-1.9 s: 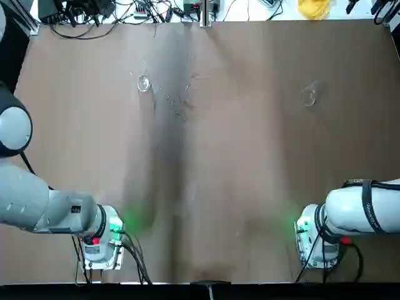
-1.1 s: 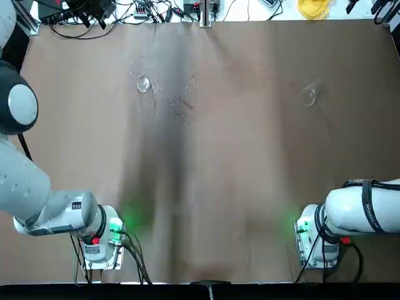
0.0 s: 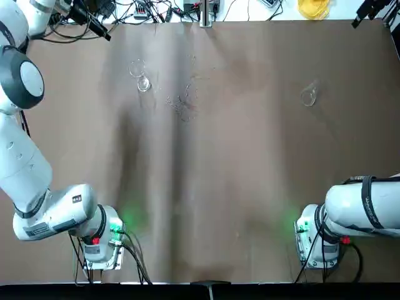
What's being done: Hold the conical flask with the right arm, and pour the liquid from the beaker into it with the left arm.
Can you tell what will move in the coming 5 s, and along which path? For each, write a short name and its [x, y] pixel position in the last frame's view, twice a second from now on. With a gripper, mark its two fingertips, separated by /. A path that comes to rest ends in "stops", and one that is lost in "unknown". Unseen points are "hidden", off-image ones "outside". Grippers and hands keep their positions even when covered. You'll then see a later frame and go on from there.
clear glass beaker: [141, 76] [141, 76] [141, 76] [141, 76] [141, 76] [142, 75] [145, 74] [147, 73] [150, 72] stops
left gripper: [107, 35]/[110, 40] [117, 41]/[116, 55] [124, 58]/[122, 75] [128, 65]/[126, 82] [135, 66]/[133, 84] [140, 67]/[138, 85] [145, 68]/[143, 86] [149, 68]/[148, 86] [152, 68]/[150, 86] [155, 67]/[153, 85] [155, 66]/[154, 84]
right gripper: [353, 27]/[371, 19] [356, 42]/[360, 39] [353, 52]/[356, 60] [343, 59]/[347, 72] [337, 63]/[342, 78] [331, 67]/[336, 83] [326, 70]/[330, 87] [320, 73]/[324, 90] [316, 75]/[319, 92] [314, 75]/[316, 90] [313, 75]/[315, 90]

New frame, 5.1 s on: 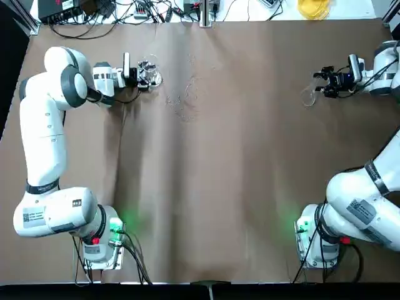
clear glass beaker: [152, 71] [154, 69] [159, 58] [168, 47] [179, 43] [188, 41] [195, 41] [199, 42] [203, 43] [207, 44] [210, 45]
clear conical flask: [310, 94] [310, 94] [310, 94] [309, 94] [307, 92] [304, 87] [296, 84] [277, 80] [254, 78] [236, 76] [227, 75]
left gripper: [156, 66]/[154, 84] [158, 64]/[157, 81] [162, 53]/[160, 71] [171, 43]/[167, 63] [180, 39]/[176, 59] [188, 37]/[185, 56] [194, 37]/[192, 56] [197, 38]/[196, 58] [200, 39]/[200, 59] [204, 41]/[203, 61] [207, 42]/[205, 63]
right gripper: [313, 76]/[315, 89] [314, 77]/[315, 88] [314, 78]/[315, 87] [312, 78]/[313, 86] [309, 76]/[311, 83] [307, 70]/[308, 78] [298, 66]/[300, 73] [278, 62]/[279, 69] [254, 58]/[254, 66] [235, 57]/[235, 64] [227, 55]/[226, 63]

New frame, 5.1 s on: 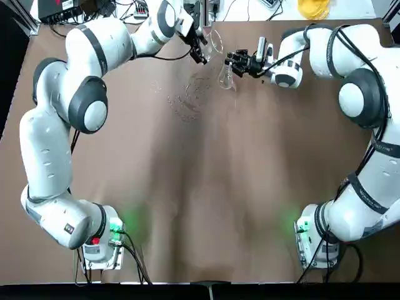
clear conical flask: [226, 75] [224, 76] [222, 78] [220, 80] stops
right gripper: [227, 55]/[225, 62] [225, 56]/[222, 63] [223, 59]/[221, 65] [221, 61]/[219, 67] stops

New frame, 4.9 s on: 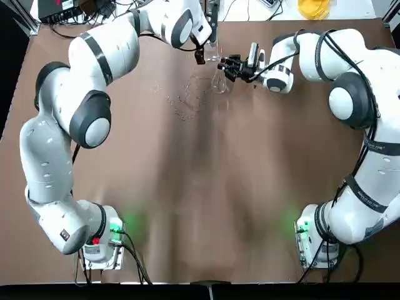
left gripper: [212, 43]/[202, 64] [214, 47]/[202, 66] [214, 47]/[201, 65] [214, 48]/[200, 66] [215, 49]/[200, 66] [215, 50]/[200, 67] stops

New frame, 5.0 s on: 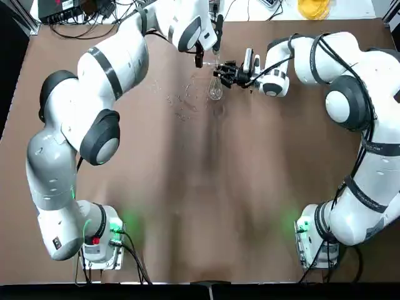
clear glass beaker: [208, 52] [209, 52] [213, 50] [210, 33] [198, 19] [179, 26] [165, 44] [151, 62] [144, 71] [142, 71] [140, 72]
clear conical flask: [216, 86] [215, 88] [214, 89] [215, 89] [223, 86] [239, 85] [265, 88] [290, 91] [304, 93] [306, 95] [308, 96]
left gripper: [216, 53]/[199, 68] [216, 53]/[200, 68] [215, 42]/[204, 66] [206, 30]/[205, 52] [195, 18]/[195, 39] [180, 23]/[177, 42] [167, 38]/[165, 58] [154, 54]/[152, 73] [147, 63]/[145, 82] [144, 65]/[143, 84] [142, 68]/[140, 87]
right gripper: [216, 67]/[213, 73] [216, 69]/[213, 75] [215, 69]/[213, 76] [216, 69]/[213, 76] [223, 67]/[220, 73] [239, 66]/[236, 73] [265, 70]/[265, 78] [292, 74]/[293, 82] [308, 75]/[309, 85] [313, 73]/[314, 86] [317, 71]/[319, 87]

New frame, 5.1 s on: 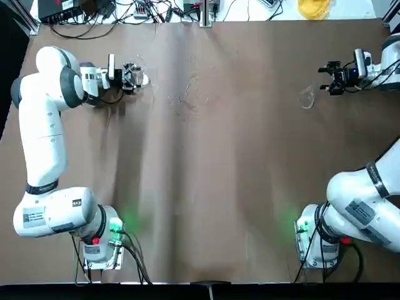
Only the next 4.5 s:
left gripper: [141, 68]/[140, 87] [129, 61]/[130, 80] [121, 34]/[119, 53] [122, 24]/[121, 39] [116, 26]/[122, 35] [108, 31]/[123, 34] [98, 33]/[118, 33] [83, 31]/[106, 30] [75, 31]/[99, 29] [74, 31]/[97, 29]
right gripper: [318, 71]/[320, 88] [332, 60]/[335, 73] [339, 48]/[344, 57] [344, 43]/[346, 48] [338, 33]/[346, 35] [330, 20]/[345, 21] [327, 12]/[347, 12] [333, 10]/[355, 11] [338, 7]/[361, 9] [341, 6]/[364, 7]

